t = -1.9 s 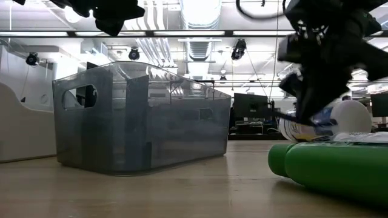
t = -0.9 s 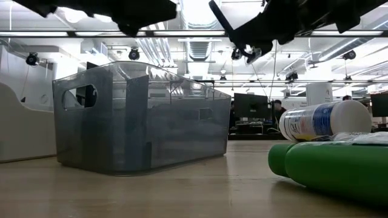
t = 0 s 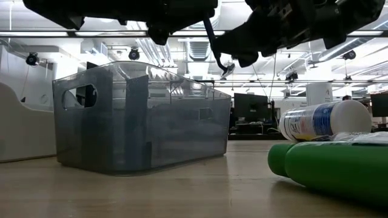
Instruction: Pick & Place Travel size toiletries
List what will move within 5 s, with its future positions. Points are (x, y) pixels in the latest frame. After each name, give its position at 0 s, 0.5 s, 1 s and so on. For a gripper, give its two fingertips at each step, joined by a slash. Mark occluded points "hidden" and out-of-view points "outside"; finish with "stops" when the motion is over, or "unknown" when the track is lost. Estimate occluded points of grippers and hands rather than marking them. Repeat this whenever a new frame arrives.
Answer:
dark blue disposable razor: (215, 47) (215, 46) (215, 46) (209, 51) (187, 49) (142, 41) (90, 53) (47, 85) (39, 100) (42, 107) hidden
robot's left gripper: (212, 12)/(215, 3) (211, 15)/(214, 6) (207, 14)/(208, 9) (205, 21)/(206, 19) (185, 20)/(186, 18) (149, 6)/(147, 3) (107, 23)/(105, 20) (71, 66)/(67, 64) (58, 86)/(54, 85) (59, 93)/(55, 93) (69, 97)/(59, 97)
robot's right gripper: (213, 45)/(212, 47) (213, 44)/(212, 46) (212, 44)/(211, 45) (213, 43)/(211, 47) (218, 51)/(213, 60) (221, 54)/(214, 64) (222, 57)/(215, 67) (221, 57)/(215, 66) (221, 58)/(216, 65) stops

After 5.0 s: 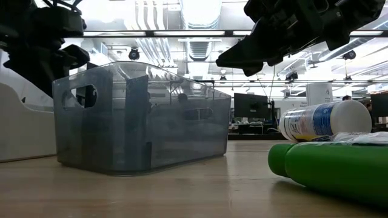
dark blue disposable razor: (315, 144) (315, 144) (315, 144) (315, 144) (315, 144) (315, 144) (315, 144) (299, 118) (263, 59) (235, 23) (218, 12)
robot's left gripper: (69, 97)/(59, 97) (70, 98)/(58, 98) (83, 75)/(73, 72) (105, 50)/(97, 43) (107, 46)/(100, 39) (107, 47)/(99, 39) (107, 47)/(99, 39) (107, 47)/(99, 39) (123, 31)/(116, 22) (153, 16)/(149, 9) (184, 16)/(186, 9)
robot's right gripper: (219, 60)/(217, 63) (219, 61)/(218, 63) (242, 64)/(237, 69) (295, 87)/(280, 88) (303, 121)/(293, 118) (312, 144)/(298, 139) (315, 152)/(310, 150) (295, 130)/(294, 130) (253, 26)/(251, 27) outside outside

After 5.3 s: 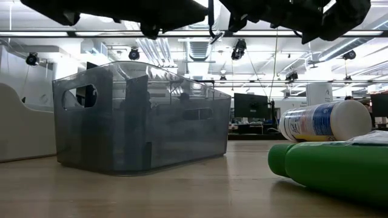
dark blue disposable razor: (212, 10) (211, 3) (212, 1) (209, 2) (191, 4) (146, 12) (101, 38) (61, 72) (41, 95) (47, 107) (51, 109)
robot's left gripper: (203, 17)/(206, 11) (210, 14)/(214, 8) (210, 14)/(213, 10) (211, 15)/(212, 13) (192, 15)/(192, 13) (145, 13)/(143, 11) (79, 39)/(75, 36) (30, 82)/(25, 80) (12, 118)/(6, 117) (17, 129)/(11, 129) (20, 129)/(11, 129)
robot's right gripper: outside outside outside outside outside/(217, 8) (254, 20)/(241, 33) (262, 44)/(252, 52) (264, 52)/(257, 58) (262, 53)/(259, 56) (260, 51)/(257, 53) (262, 49)/(255, 54)

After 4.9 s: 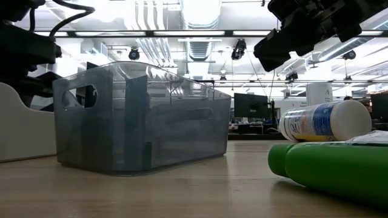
robot's left gripper: (19, 129)/(12, 129) (21, 129)/(12, 129) (30, 113)/(20, 113) (47, 82)/(38, 79) (87, 1)/outside outside outside outside outside stops
robot's right gripper: (261, 49)/(256, 54) (262, 49)/(255, 55) (264, 48)/(254, 56) (264, 46)/(254, 57) (266, 49)/(256, 63) (283, 76)/(277, 86) (346, 114)/(343, 119) outside outside/(387, 133) outside/(387, 134) outside

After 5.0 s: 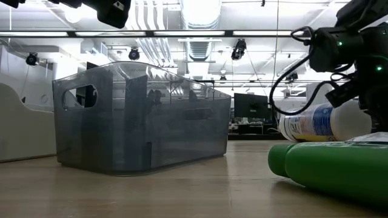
clear bag of white cotton items: hidden hidden (368, 136) (340, 122) (293, 98) (246, 74) (227, 45) (221, 35) (218, 38) (214, 40) (212, 42)
robot's left gripper: outside outside outside outside outside outside outside outside (188, 14)/(188, 11) (181, 14)/(180, 10) (180, 32)/(181, 27)
robot's right gripper: outside outside (386, 138)/(386, 138) (344, 126)/(344, 126) (289, 105)/(289, 105) (245, 62)/(245, 62) (226, 25)/(226, 26) (226, 15)/(226, 16) (214, 25)/(214, 25) (213, 22)/(213, 22) (215, 20)/(214, 20)

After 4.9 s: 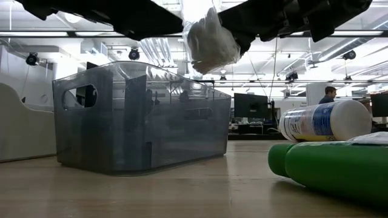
clear bag of white cotton items: (212, 42) (213, 41) (212, 40) (208, 39) (204, 41) (187, 31) (171, 31) (156, 35) (144, 54) (136, 65) hidden
robot's left gripper: (182, 28)/(180, 22) (186, 38)/(184, 27) (195, 36)/(194, 26) (195, 31)/(195, 31) (192, 33)/(192, 33) (178, 23)/(178, 22) (163, 19)/(163, 18) (150, 26)/(150, 26) (140, 49)/(141, 49) (127, 61)/(127, 61) (114, 76)/(115, 76)
robot's right gripper: (214, 21)/(214, 21) (215, 19)/(214, 19) (214, 18)/(214, 18) (215, 18)/(213, 19) (218, 16)/(211, 25) (219, 12)/(208, 26) (218, 13)/(209, 25) (216, 15)/(211, 22) (216, 22)/(213, 25) stops

